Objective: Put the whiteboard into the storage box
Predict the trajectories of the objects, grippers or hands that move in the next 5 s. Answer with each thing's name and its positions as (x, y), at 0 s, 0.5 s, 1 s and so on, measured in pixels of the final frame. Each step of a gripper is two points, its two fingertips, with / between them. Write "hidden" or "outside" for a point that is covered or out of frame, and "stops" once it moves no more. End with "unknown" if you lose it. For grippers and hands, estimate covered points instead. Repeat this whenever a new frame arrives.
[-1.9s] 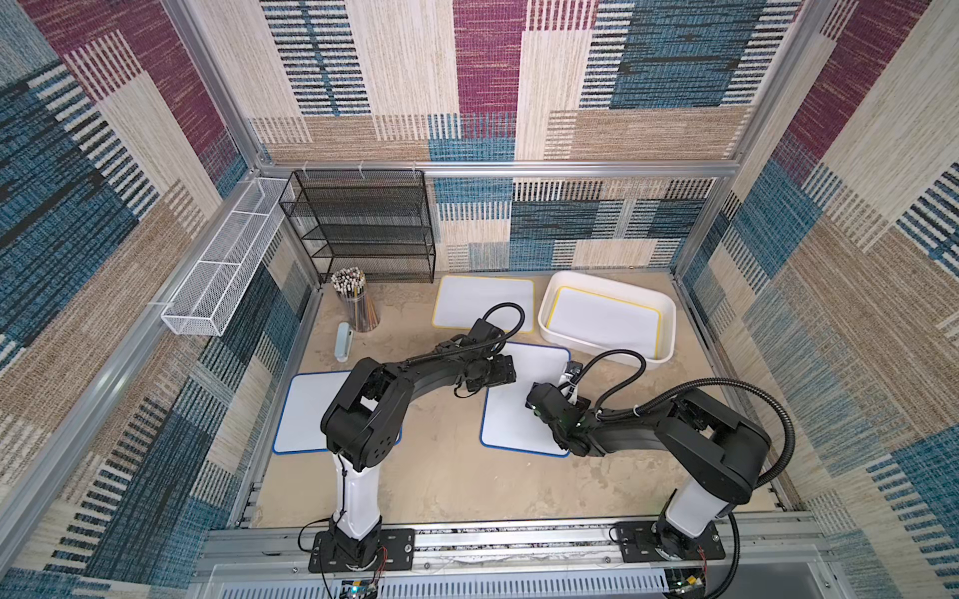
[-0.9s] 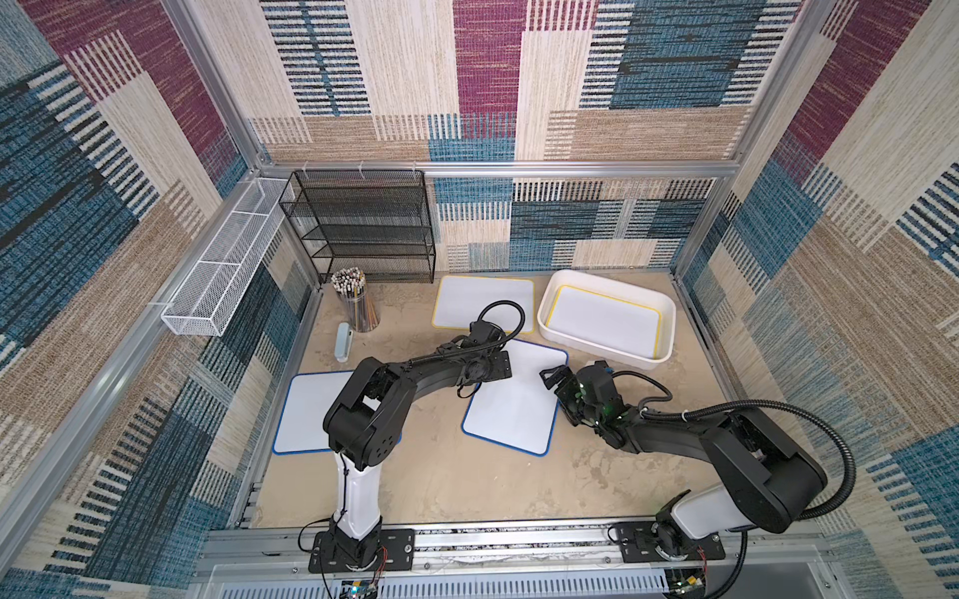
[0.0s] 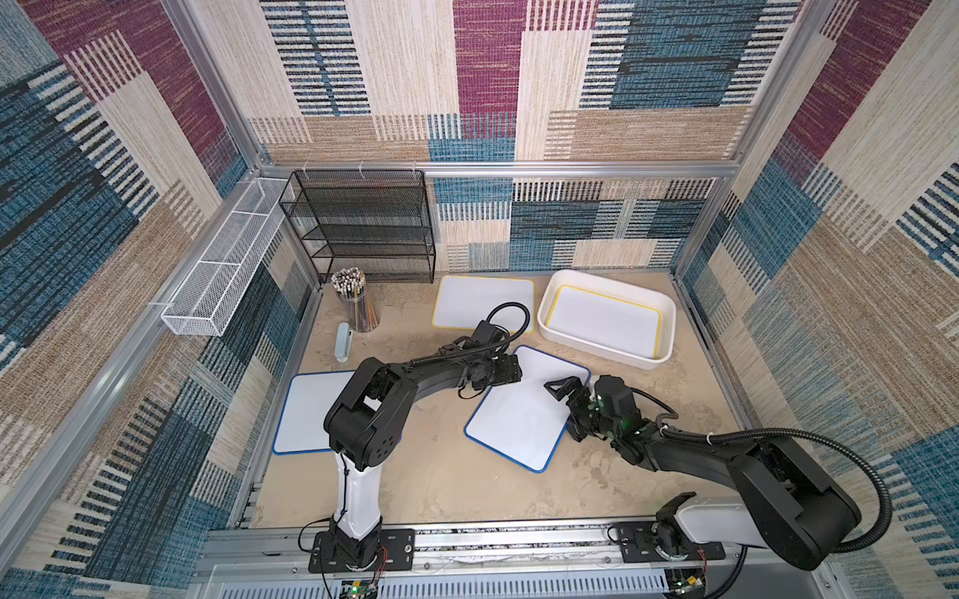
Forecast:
blue-framed whiteboard: (527, 407) (527, 407) (529, 407) (529, 412) (530, 411) (537, 402) (551, 375) (577, 337) (607, 324) (620, 328) (619, 326)
robot's left gripper: (494, 385)/(520, 379) (494, 385)/(520, 379) (495, 386)/(522, 380) (494, 390)/(521, 384) (493, 392)/(520, 386) (478, 389)/(506, 382) (463, 364)/(491, 355) (461, 348)/(490, 344) (473, 339)/(504, 346) (481, 344)/(512, 355) (488, 349)/(518, 359)
robot's right gripper: (545, 385)/(557, 415) (546, 398)/(555, 414) (549, 401)/(554, 410) (550, 402)/(554, 408) (554, 401)/(556, 404) (563, 397)/(564, 398) (574, 376)/(575, 378) (599, 342)/(599, 344) (620, 330)/(619, 333) stops

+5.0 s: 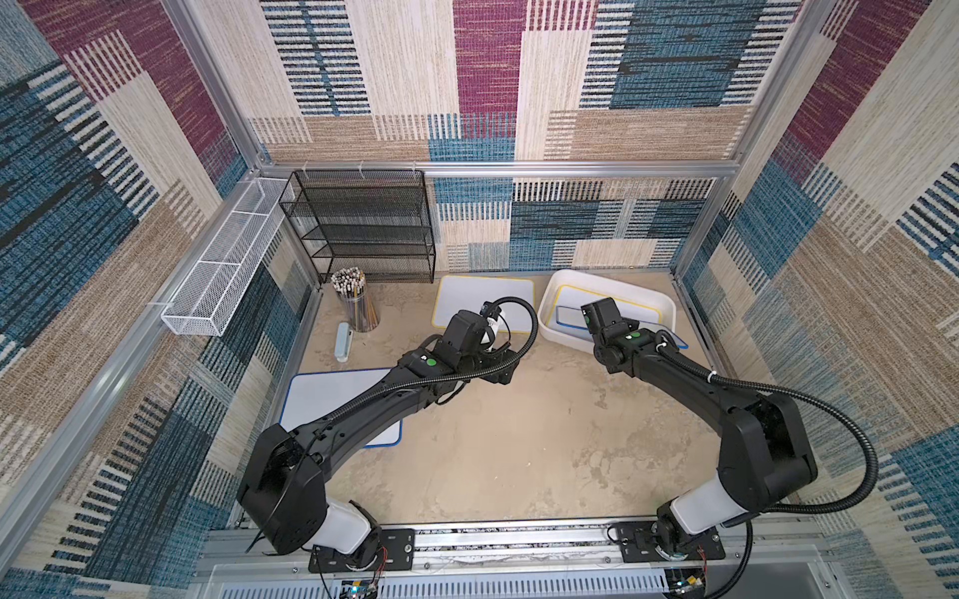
robot's left gripper: (488, 349)/(518, 359) (491, 352)/(521, 361) (492, 352)/(522, 360) (492, 350)/(522, 359) (485, 348)/(516, 354) (482, 346)/(512, 352) (473, 348)/(504, 352) (465, 352)/(496, 355) (459, 347)/(490, 348) (436, 337)/(467, 333) (413, 333)/(449, 322)
robot's right gripper: (626, 331)/(625, 334) (617, 319)/(616, 323) (614, 317)/(610, 331) (612, 312)/(603, 339) (606, 303)/(595, 336) (608, 304)/(600, 338) (606, 308)/(601, 343) (604, 314)/(602, 350) (563, 295)/(578, 329) (490, 269)/(520, 280) (467, 292)/(498, 290)

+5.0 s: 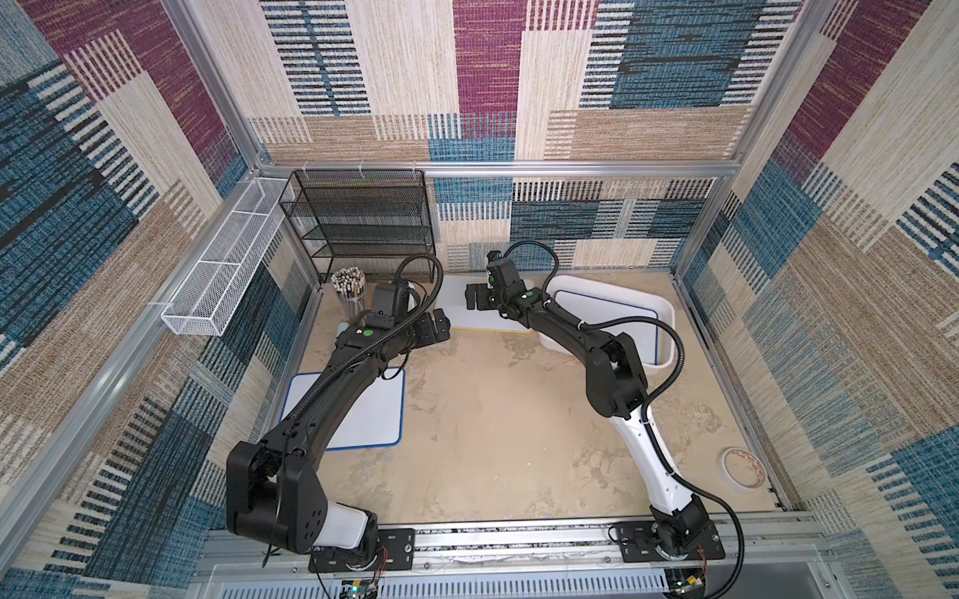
yellow-framed whiteboard: (484, 302) (484, 302) (484, 302) (485, 310) (483, 334) (473, 364) (473, 374) (477, 374) (479, 378) (478, 387) (477, 397)
robot's left gripper: (413, 333)/(449, 322) (411, 335)/(445, 323) (410, 335)/(442, 321) (407, 334)/(438, 319) (405, 335)/(436, 320) (403, 337)/(435, 321) (413, 367)/(444, 348) (427, 397)/(456, 376) (433, 395)/(461, 373) stops
robot's right gripper: (467, 292)/(498, 290) (464, 313)/(494, 307) (463, 326)/(492, 319) (461, 342)/(490, 335) (457, 371)/(487, 362) (435, 405)/(467, 401) (474, 367)/(507, 361) (483, 352)/(515, 343) (485, 354)/(517, 347) (495, 375)/(527, 370) (486, 412)/(520, 408)

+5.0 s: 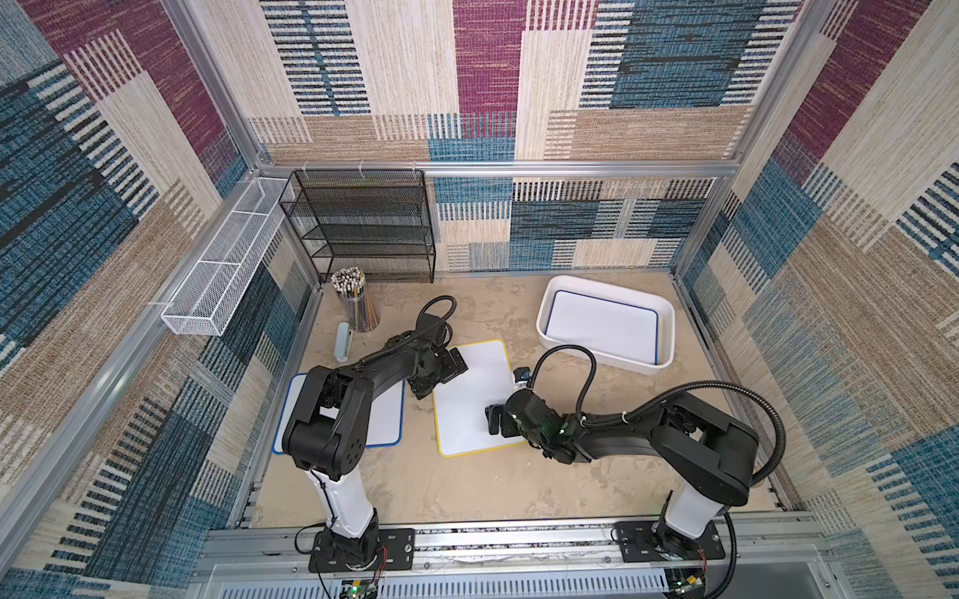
yellow-framed whiteboard: (477, 397) (492, 404) (492, 404) (487, 403) (486, 403) (492, 406) (501, 410) (508, 413) (514, 415) stops
robot's left gripper: (434, 390)/(464, 370) (451, 392)/(483, 377) (446, 396)/(480, 386) (447, 399)/(482, 391) (450, 388)/(485, 380) (461, 382)/(494, 373) (472, 381)/(504, 372) (480, 384)/(511, 375) stops
robot's right gripper: (486, 412)/(520, 408) (511, 414)/(546, 421) (518, 404)/(553, 413) (494, 405)/(529, 407) (496, 404)/(526, 413) (510, 402)/(528, 425) (523, 404)/(532, 435) (522, 394)/(531, 422) (525, 399)/(539, 422) (533, 402)/(541, 417) (538, 411)/(542, 418)

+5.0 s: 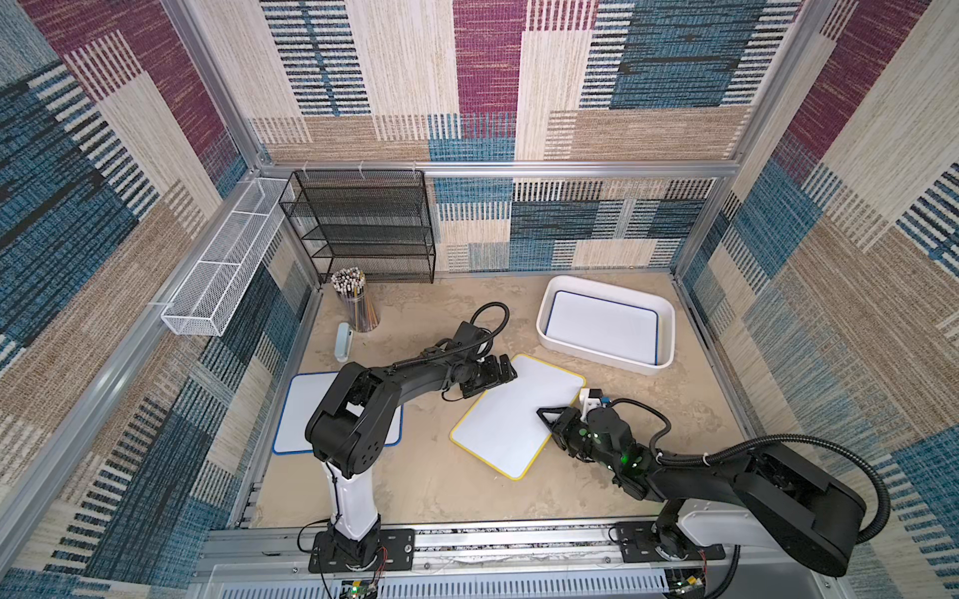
yellow-framed whiteboard: (518, 416) (518, 416) (523, 413) (522, 389) (536, 353) (576, 332) (609, 331) (619, 332) (614, 325) (608, 321) (607, 322)
robot's left gripper: (485, 389)/(515, 377) (483, 392)/(512, 378) (472, 388)/(504, 373) (462, 367)/(495, 355) (449, 342)/(485, 337) (454, 334)/(491, 337) (479, 344)/(515, 354) (487, 348)/(522, 360) (490, 351)/(524, 363) stops
robot's right gripper: (538, 411)/(542, 418) (541, 414)/(543, 417) (547, 408)/(548, 410) (545, 392)/(546, 394) (555, 351)/(555, 354) (596, 332)/(596, 335) (619, 335)/(618, 338) (629, 340)/(628, 343) (619, 328)/(618, 331) (615, 320)/(614, 323) (612, 326)/(609, 337)

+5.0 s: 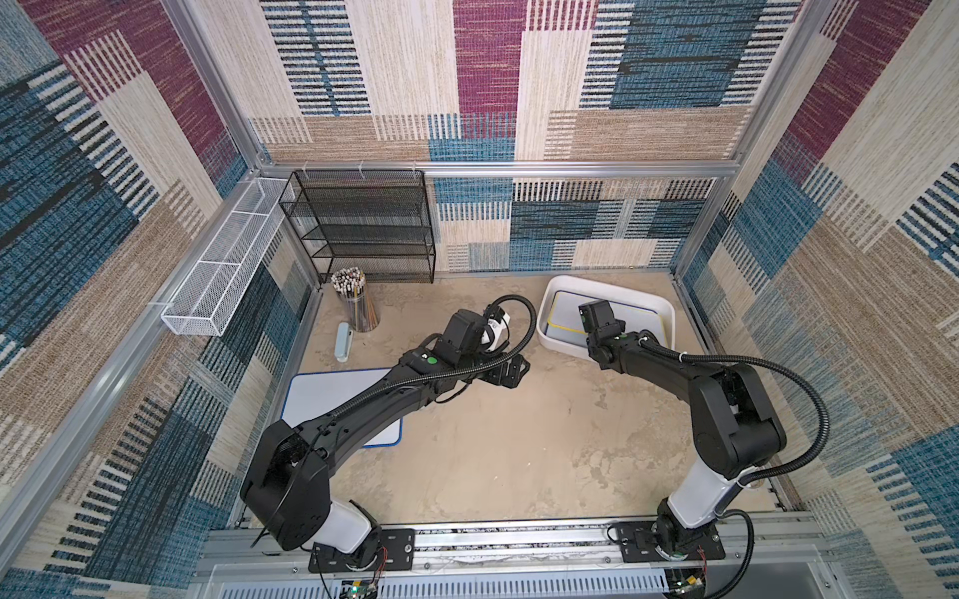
blue-framed whiteboard: (340, 410) (340, 410) (340, 410) (340, 410) (340, 410) (340, 410) (340, 410) (355, 407) (374, 402) (405, 397) (453, 392)
robot's left gripper: (494, 355)/(528, 365) (494, 353)/(528, 363) (486, 349)/(521, 357) (469, 354)/(505, 361) (455, 357)/(493, 364) (432, 350)/(470, 356) (399, 373)/(438, 372) (399, 391)/(435, 385) (405, 389)/(440, 382) (469, 381)/(501, 372) (505, 395)/(539, 386)
robot's right gripper: (612, 326)/(609, 337) (606, 318)/(602, 344) (596, 307)/(592, 342) (585, 316)/(582, 351) (590, 322)/(593, 359) (585, 330)/(591, 365) (581, 329)/(599, 364) (564, 334)/(591, 356) (565, 328)/(594, 345) (562, 331)/(592, 346) (578, 329)/(609, 342)

